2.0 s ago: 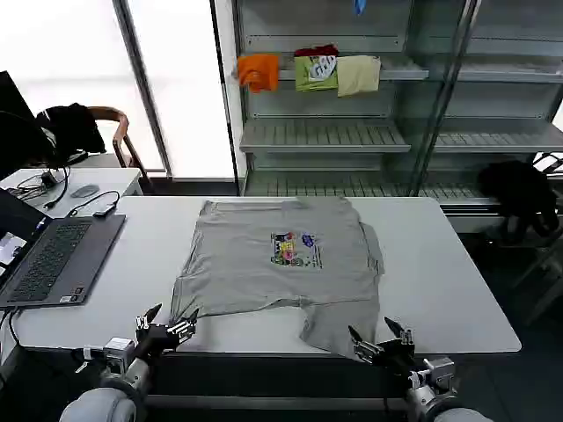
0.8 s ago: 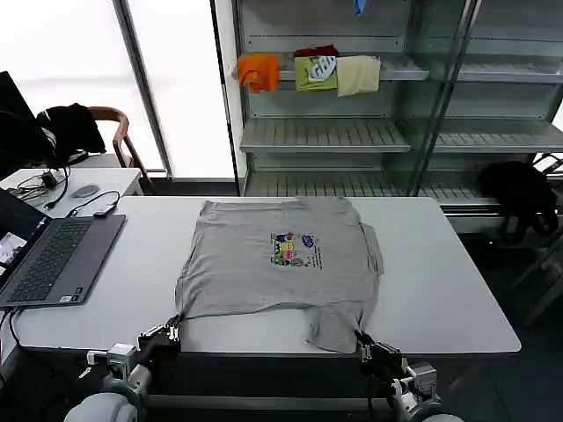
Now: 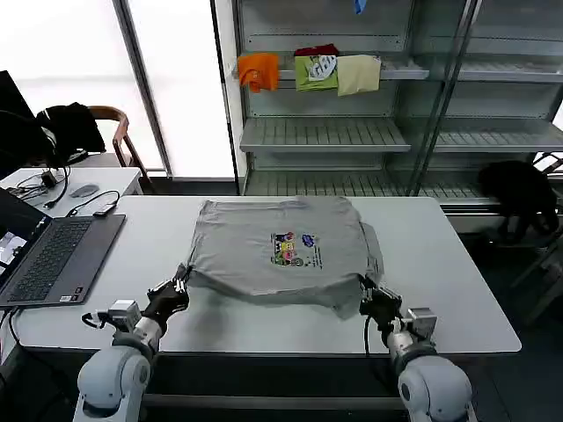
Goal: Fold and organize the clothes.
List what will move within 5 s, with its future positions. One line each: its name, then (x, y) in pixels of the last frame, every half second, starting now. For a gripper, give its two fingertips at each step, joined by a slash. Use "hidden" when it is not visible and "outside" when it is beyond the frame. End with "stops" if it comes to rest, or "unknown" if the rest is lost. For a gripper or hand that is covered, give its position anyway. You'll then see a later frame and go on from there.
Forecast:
grey printed shirt: (283, 251) (282, 242) stops
robot's left gripper: (189, 262)/(190, 262) (192, 243)/(192, 243) (190, 244)/(191, 244) (187, 243)/(188, 243) (192, 239)/(192, 239) (184, 237)/(199, 237) (176, 235)/(203, 236) (176, 237)/(204, 238) (176, 253)/(204, 255) (191, 259)/(191, 259) (194, 264)/(194, 264)
robot's right gripper: (354, 252)/(354, 252) (345, 232)/(345, 232) (339, 231)/(339, 231) (338, 223)/(338, 223) (339, 218)/(339, 218) (327, 217)/(352, 216) (330, 214)/(356, 213) (344, 218)/(370, 217) (357, 254)/(379, 252) (366, 267)/(366, 267) (367, 269)/(367, 269)

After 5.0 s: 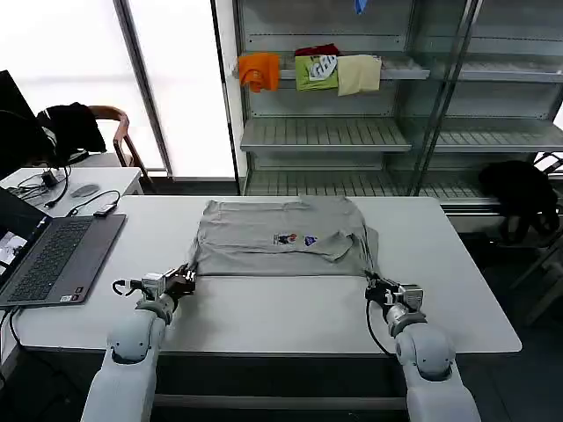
grey printed shirt: (285, 238) (288, 244) (281, 263) (274, 281) (273, 286) stops
robot's left gripper: (194, 264)/(194, 264) (191, 273)/(191, 273) (178, 291)/(178, 291) (164, 313)/(164, 313) (140, 318)/(173, 323) (128, 283)/(163, 286) (163, 236)/(193, 240) (177, 231)/(203, 234) (179, 235)/(204, 239) (177, 234)/(196, 236) (186, 239)/(187, 239)
robot's right gripper: (367, 269)/(367, 269) (372, 273)/(372, 273) (367, 297)/(367, 297) (363, 315)/(363, 315) (359, 317)/(392, 310) (363, 273)/(396, 264) (342, 224)/(370, 221) (321, 213)/(346, 211) (322, 216)/(346, 213) (324, 215)/(345, 213) (331, 219)/(331, 219)

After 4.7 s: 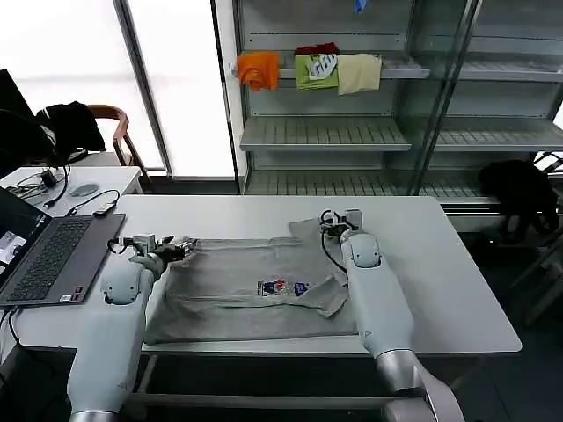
grey printed shirt: (272, 288) (272, 288) (271, 288) (270, 289) (268, 293) (267, 301) (268, 304) stops
robot's left gripper: (178, 236)/(195, 237) (188, 239)/(189, 239) (188, 236)/(188, 236) (185, 228)/(185, 228) (186, 240)/(186, 240) (178, 253)/(178, 253) (173, 269)/(173, 270) (165, 279)/(191, 283) (163, 279)/(190, 284) (153, 277)/(181, 280) (148, 293)/(178, 293)
robot's right gripper: (327, 217)/(339, 216) (329, 220)/(329, 220) (326, 213)/(326, 213) (318, 210)/(318, 210) (343, 235)/(343, 235) (355, 253)/(355, 253) (354, 267)/(354, 267) (342, 282)/(371, 278) (359, 289)/(389, 282) (366, 293)/(397, 285) (372, 269)/(405, 264)

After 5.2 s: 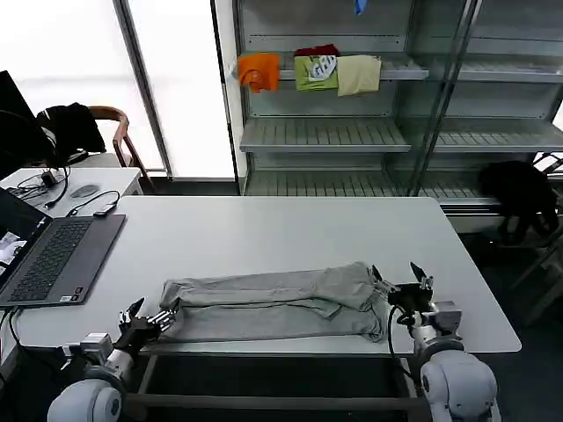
grey printed shirt: (270, 306) (271, 306) (272, 306) (264, 305) (219, 297) (177, 288) (202, 292) (220, 295) (223, 297) (227, 299) (230, 300)
robot's left gripper: (148, 298)/(178, 296) (165, 299)/(166, 299) (172, 302)/(172, 302) (170, 297)/(170, 297) (114, 268)/(114, 268) (84, 237)/(84, 237) (167, 236)/(168, 236) (228, 259)/(228, 260) (257, 280)/(258, 280) (258, 287)/(286, 302) (268, 292)/(296, 306)
robot's right gripper: (375, 255)/(408, 253) (381, 248)/(413, 249) (384, 247)/(417, 249) (388, 247)/(422, 249) (391, 246)/(424, 249) (389, 253)/(421, 255) (387, 257)/(418, 259) (384, 260)/(415, 263) (383, 264)/(414, 267) stops

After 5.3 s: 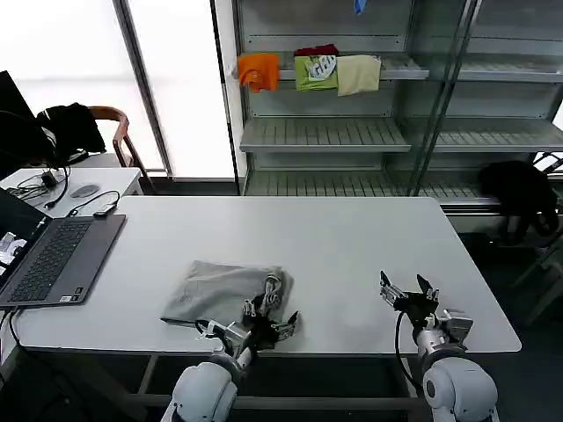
grey printed shirt: (230, 300) (230, 300) (230, 300) (230, 300) (231, 300) (231, 300) (230, 300) (206, 293) (147, 272) (102, 252) (120, 251)
robot's left gripper: (270, 297)/(298, 311) (261, 277)/(290, 289) (197, 257)/(226, 263) (172, 268)/(201, 272) (171, 280)/(198, 283) (185, 286)/(194, 287) (192, 289)/(193, 289) (174, 276)/(174, 276) (109, 242)/(109, 242) (64, 199)/(65, 200) (137, 240)/(137, 240)
robot's right gripper: (383, 266)/(415, 268) (383, 265)/(415, 267) (380, 266)/(411, 268) (382, 269)/(413, 272) (384, 272)/(415, 275) (386, 274)/(417, 277) (386, 272)/(418, 275) (384, 269)/(416, 272) (380, 267)/(411, 270) (383, 274)/(413, 277) (386, 281)/(416, 285)

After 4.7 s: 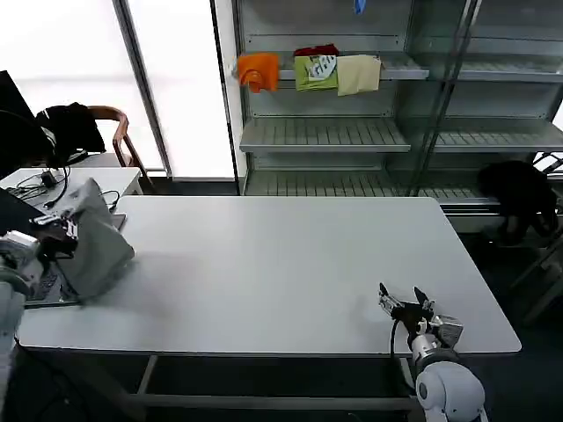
grey printed shirt: (89, 245) (141, 254) (193, 263) (238, 269) (263, 271) (268, 273) (269, 273) (272, 271) (280, 268) (294, 265) (303, 265)
robot's left gripper: (78, 207)/(78, 207) (169, 248)/(170, 248) (228, 250)/(229, 251) (275, 246)/(303, 260) (295, 247)/(322, 262) (236, 223)/(266, 232) (164, 234)/(194, 235) (146, 248)/(177, 246) (142, 256)/(172, 254) (143, 260)/(174, 257) (146, 263)/(176, 260)
robot's right gripper: (382, 278)/(412, 281) (389, 283)/(420, 287) (384, 277)/(415, 281) (377, 276)/(408, 279) (363, 275)/(393, 277) (324, 268)/(351, 272) (312, 265)/(312, 265) (316, 262)/(316, 262) (320, 244)/(320, 244) (340, 242)/(340, 242) (352, 246)/(352, 246)

